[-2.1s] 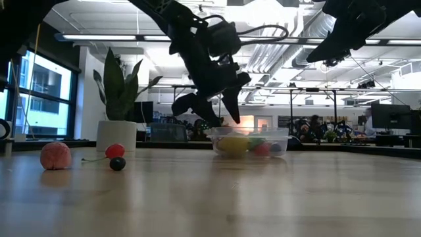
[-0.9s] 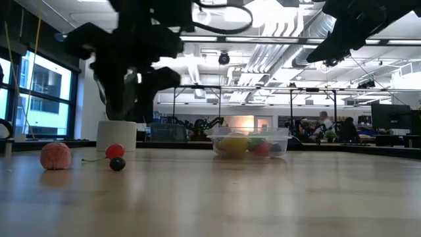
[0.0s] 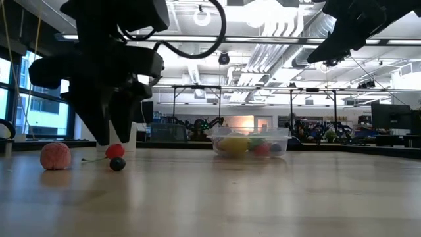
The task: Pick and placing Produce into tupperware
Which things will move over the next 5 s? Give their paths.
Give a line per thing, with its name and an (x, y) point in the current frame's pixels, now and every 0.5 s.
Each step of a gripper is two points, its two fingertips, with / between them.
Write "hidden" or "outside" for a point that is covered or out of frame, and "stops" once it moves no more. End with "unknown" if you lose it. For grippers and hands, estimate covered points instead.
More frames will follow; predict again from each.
red cherry with stem: (115, 151) (116, 151) (116, 151) (116, 151) (121, 147) (153, 123) (213, 93) (216, 113) (220, 133) (223, 149) (223, 149)
robot's left gripper: (124, 131)/(107, 133) (123, 144)/(107, 147) (122, 144)/(107, 147) (120, 144)/(111, 146) (120, 144)/(112, 146) (152, 117)/(147, 119) (220, 88)/(216, 90) (238, 116)/(233, 118) (238, 119)/(232, 120) (232, 110)/(223, 112) (178, 78)/(162, 72)

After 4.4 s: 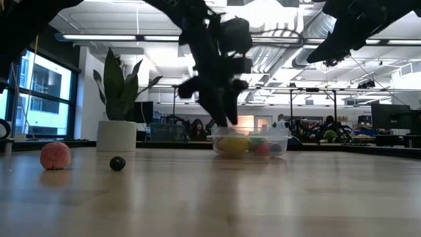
pink peach: (55, 156) (55, 156) (55, 156) (55, 156) (55, 156) (55, 156) (55, 156) (54, 156) (55, 156) (66, 151) (124, 122)
robot's left gripper: (234, 119)/(225, 121) (189, 82)/(175, 77) (112, 95)/(85, 91) (82, 104)/(45, 104) (81, 124)/(20, 124) (79, 143)/(21, 146) (75, 152)/(25, 155) (71, 152)/(35, 155) (73, 152)/(42, 155) (74, 152)/(44, 155) (135, 118)/(114, 120)

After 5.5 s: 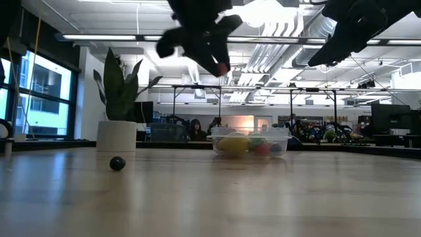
pink peach: (219, 69) (245, 106) (243, 120) (244, 134) (256, 144) (262, 147) stops
robot's left gripper: (226, 63)/(217, 67) (252, 100)/(245, 104) (249, 116)/(242, 119) (248, 120)/(240, 123) (238, 104)/(224, 108) (166, 90)/(139, 81) (138, 125)/(96, 125) (144, 141)/(98, 147) (131, 153)/(94, 157) (122, 155)/(87, 157) (116, 155)/(80, 156)

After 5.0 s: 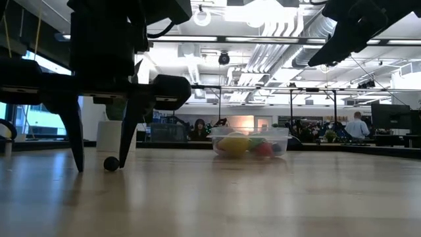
dark blueberry: (111, 164) (111, 164) (104, 164) (99, 165) (99, 165) (99, 165) (98, 165) (153, 162) (186, 164) (206, 168) (225, 172)
robot's left gripper: (116, 155)/(80, 156) (122, 153)/(85, 155) (113, 157)/(87, 158) (109, 158)/(91, 158) (110, 158)/(92, 159) (110, 158)/(93, 159) (111, 158)/(95, 159) (130, 144)/(115, 145) (195, 101)/(188, 101) (236, 96)/(222, 96) (262, 86)/(247, 86)

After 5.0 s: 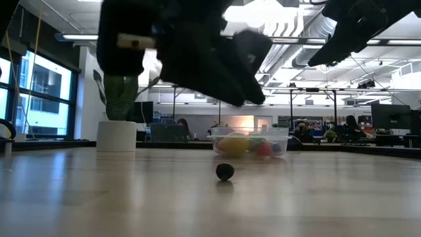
dark blueberry: (225, 172) (233, 174) (233, 173) (233, 173) (232, 173) (233, 173) (233, 173) (233, 173) (235, 166) (248, 116) (246, 101)
robot's left gripper: (262, 86)/(247, 86) (251, 112)/(236, 114) (260, 127)/(232, 132) (252, 149)/(222, 155) (245, 155)/(223, 159) (248, 165)/(230, 170) (245, 173)/(227, 177) (231, 179)/(221, 181) (230, 176)/(220, 178) (251, 116)/(245, 116) (253, 94)/(251, 95)

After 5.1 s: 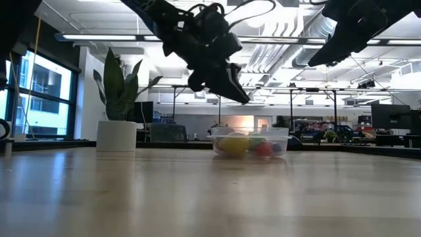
dark blueberry: (245, 99) (241, 128) hidden hidden hidden hidden hidden hidden hidden hidden hidden
robot's left gripper: (249, 94)/(248, 95) (241, 120)/(239, 121) (242, 122)/(239, 123) (224, 99)/(215, 98) (139, 79)/(129, 75) (34, 75)/(14, 69) outside outside outside outside outside

